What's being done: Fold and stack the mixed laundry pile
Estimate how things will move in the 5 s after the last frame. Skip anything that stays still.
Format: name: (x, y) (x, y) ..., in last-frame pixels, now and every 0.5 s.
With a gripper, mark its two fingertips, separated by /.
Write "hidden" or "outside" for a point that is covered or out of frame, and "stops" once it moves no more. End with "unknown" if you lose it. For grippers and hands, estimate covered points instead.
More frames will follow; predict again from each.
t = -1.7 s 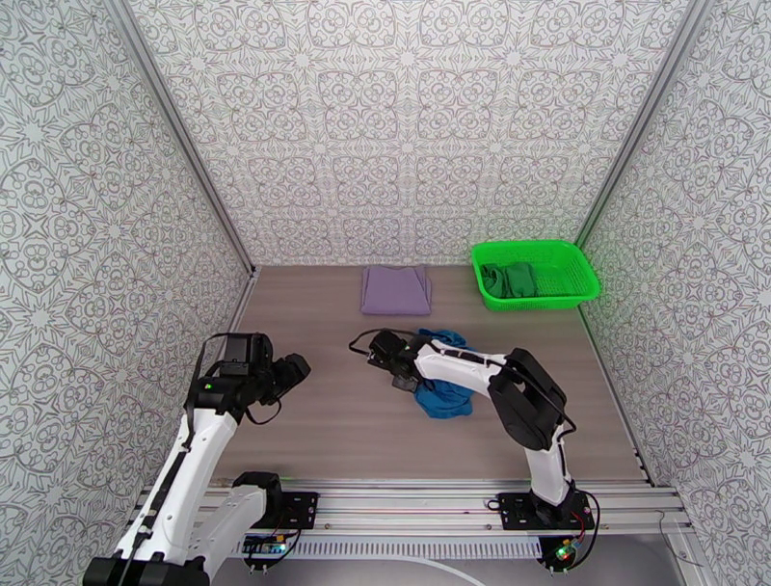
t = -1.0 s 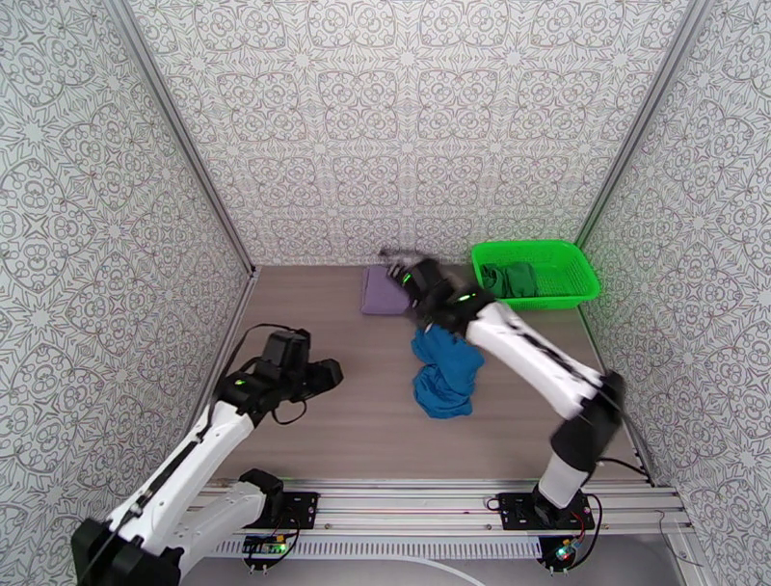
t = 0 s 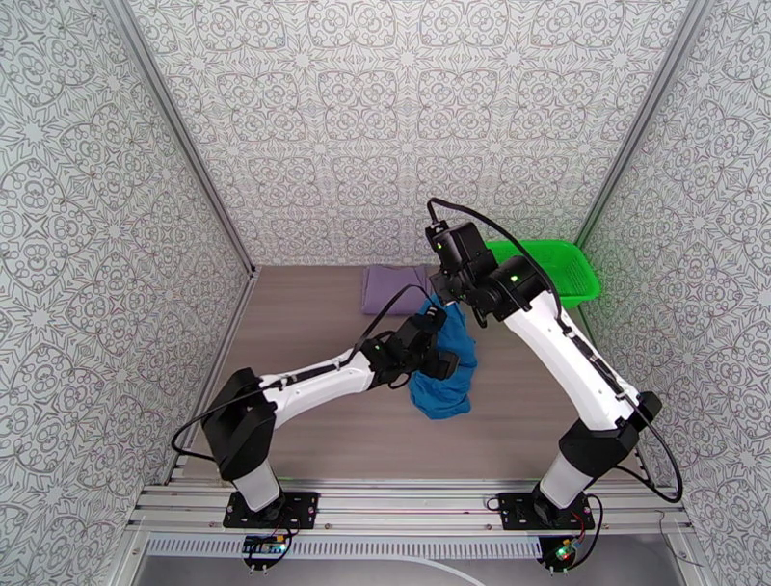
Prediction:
blue t-shirt: (443, 358) (440, 352) (420, 327) (355, 315) (344, 332) (373, 353) (398, 372) (422, 391) (424, 388) (425, 385) (430, 375)
left gripper: (454, 361)/(448, 370) (401, 315)/(399, 320) (346, 250)/(346, 253) (253, 203)/(252, 207) (277, 208)/(276, 212) (324, 239)/(320, 246) (325, 272)/(314, 283) (325, 306)/(308, 321) (317, 345)/(307, 359) (326, 350)/(318, 365) (367, 389)/(359, 402)
right gripper: (442, 298)/(447, 298) (468, 318)/(471, 320) (465, 297)/(467, 301) (407, 282)/(409, 287) (405, 302)/(406, 307) (425, 345)/(430, 348) (424, 398)/(435, 398) (423, 451)/(440, 449) (399, 494)/(410, 493) (407, 480)/(412, 479) (435, 383)/(439, 382)

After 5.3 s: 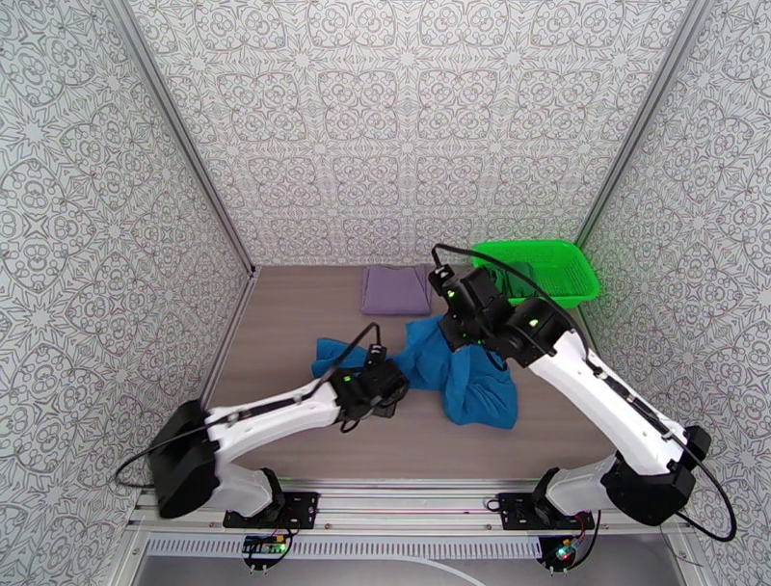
blue t-shirt: (436, 370) (440, 364) (443, 358) (440, 356) (450, 361) (458, 355) (460, 356) (460, 356) (470, 348) (447, 325) (401, 318)
left gripper: (395, 398)/(385, 409) (381, 390)/(374, 397) (366, 382)/(362, 385) (378, 376)/(367, 386) (405, 404)/(392, 416) (387, 414)/(376, 426) (392, 421)/(380, 433) (383, 422)/(376, 427) (365, 388)/(361, 391) (299, 317)/(297, 321) (257, 258)/(257, 263)
right gripper: (451, 340)/(454, 341) (460, 327)/(464, 329) (470, 313)/(473, 317) (486, 307)/(489, 309) (498, 306)/(502, 307) (512, 296)/(515, 297) (510, 294)/(513, 295) (510, 294)/(513, 295) (519, 289)/(522, 291) (558, 264)/(559, 268) (570, 228)/(570, 233)

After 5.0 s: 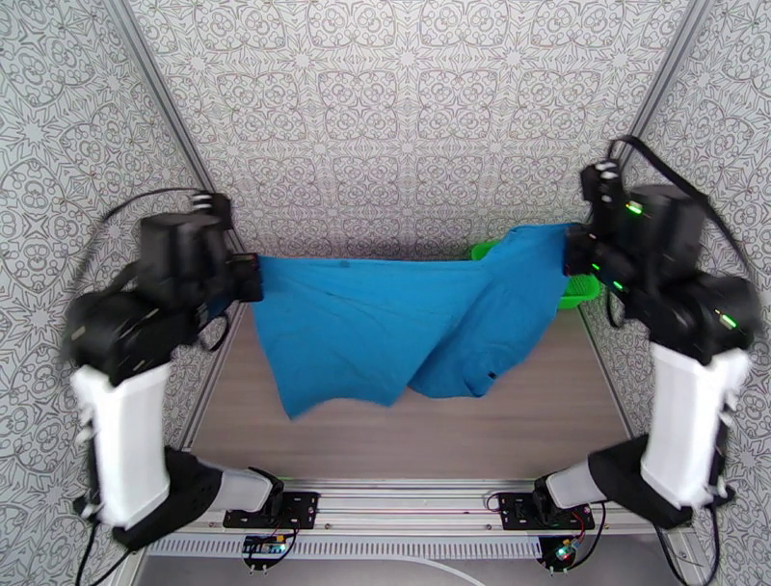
blue t-shirt: (401, 318) (406, 288) (400, 268) (394, 249) (388, 229) (397, 290) (406, 351) (392, 302) (377, 253) (376, 271) (378, 304)
left gripper: (257, 258)/(257, 263) (255, 230)/(255, 235) (263, 210)/(263, 215) (270, 189)/(270, 194) (277, 169)/(277, 174) (297, 267)/(297, 271) (317, 365)/(317, 369) (289, 279)/(289, 283) (262, 193)/(261, 197) (261, 222)/(260, 225) (267, 279)/(265, 282)
right gripper: (570, 228)/(570, 233) (572, 205)/(572, 210) (548, 187)/(548, 192) (523, 170)/(523, 174) (499, 152)/(499, 157) (501, 257)/(501, 262) (502, 363)/(502, 368) (497, 276)/(497, 281) (491, 190)/(491, 195) (483, 220)/(483, 225) (474, 280)/(474, 285)

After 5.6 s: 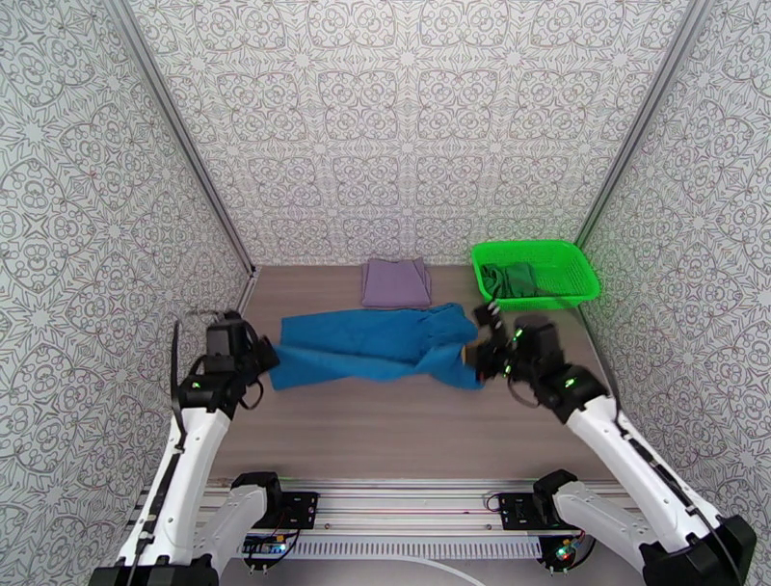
blue t-shirt: (379, 345) (383, 362) (385, 373) (385, 372) (383, 371) (382, 364) (381, 356) stops
left gripper: (273, 347)/(272, 351) (286, 384)/(280, 395) (290, 381)/(277, 398) (289, 339)/(272, 355) (300, 329)/(288, 335) (302, 309)/(281, 321) (305, 289)/(273, 306) (272, 350)/(241, 376) (276, 375)/(251, 401) (277, 391)/(263, 408) (276, 391)/(272, 396)
right gripper: (464, 352)/(464, 357) (452, 401)/(454, 410) (452, 398)/(456, 409) (461, 343)/(465, 352) (455, 330)/(460, 334) (459, 318)/(469, 322) (463, 306)/(477, 310) (447, 371)/(455, 382) (438, 379)/(446, 392) (433, 393)/(442, 407) (433, 418)/(442, 429)

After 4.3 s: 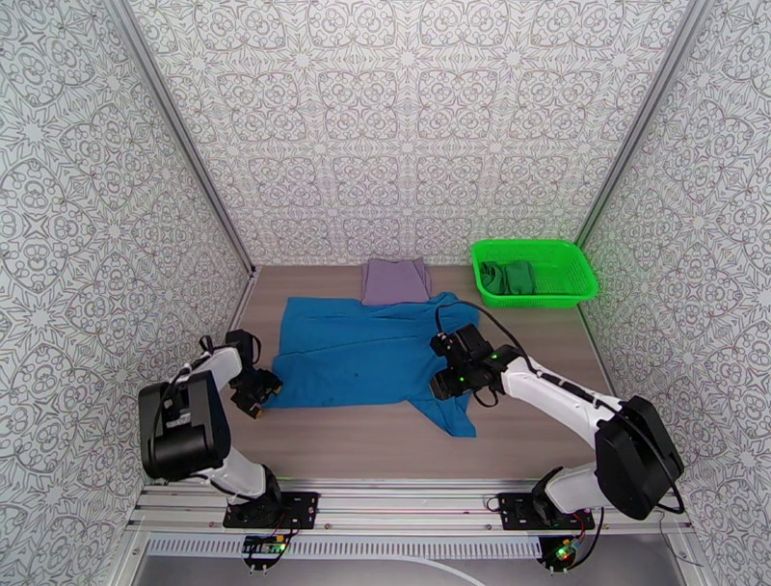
blue t-shirt: (381, 356) (382, 356) (382, 356) (384, 358) (385, 358) (381, 347) (379, 340) stops
left gripper: (278, 391)/(257, 416) (276, 392)/(272, 397) (276, 391)/(272, 395) (278, 388)/(274, 393) (278, 382)/(274, 387) (273, 363)/(269, 368) (277, 346)/(270, 354) (289, 335)/(274, 352) (292, 330)/(265, 357) (292, 347)/(264, 377) (291, 346)/(269, 373)
right gripper: (432, 383)/(441, 398) (434, 408)/(443, 421) (432, 434)/(440, 441) (427, 451)/(433, 454) (424, 454)/(428, 454) (428, 400)/(433, 400) (432, 361)/(437, 361) (435, 343)/(443, 344) (440, 330)/(454, 336) (453, 370)/(468, 375) (454, 377)/(470, 381)

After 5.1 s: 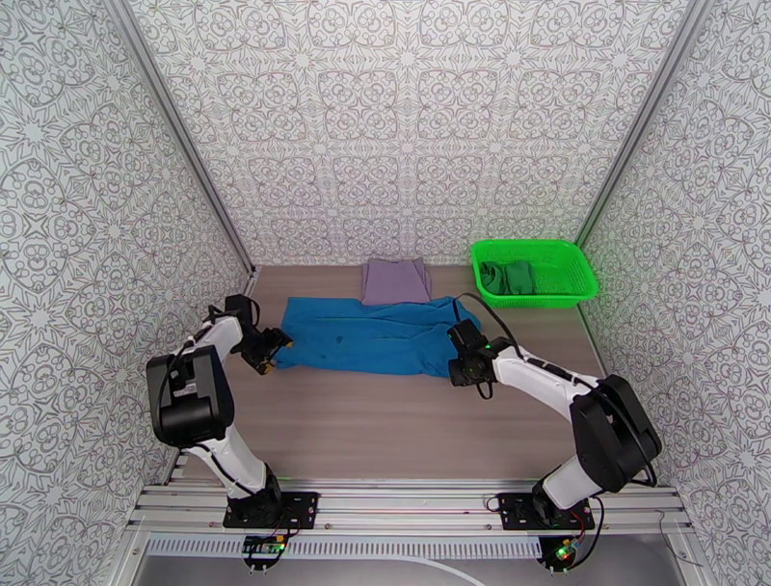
blue t-shirt: (379, 338) (379, 338) (379, 338) (379, 338) (379, 338) (380, 340) (383, 352) (385, 365) (387, 371) stops
left gripper: (290, 345)/(270, 370) (288, 341)/(272, 360) (285, 345)/(277, 354) (283, 348)/(279, 353) (283, 346)/(279, 351) (282, 347)/(278, 352) (279, 371)/(275, 375) (277, 396)/(268, 406) (283, 393)/(255, 425) (284, 358)/(249, 397) (295, 309)/(269, 328)
right gripper: (454, 376)/(470, 380) (458, 380)/(467, 382) (459, 381)/(465, 383) (458, 380)/(464, 383) (459, 379)/(464, 381) (463, 380)/(467, 383) (476, 395)/(480, 397) (485, 411)/(493, 412) (486, 412)/(506, 411) (477, 359)/(495, 362) (458, 338)/(476, 340)

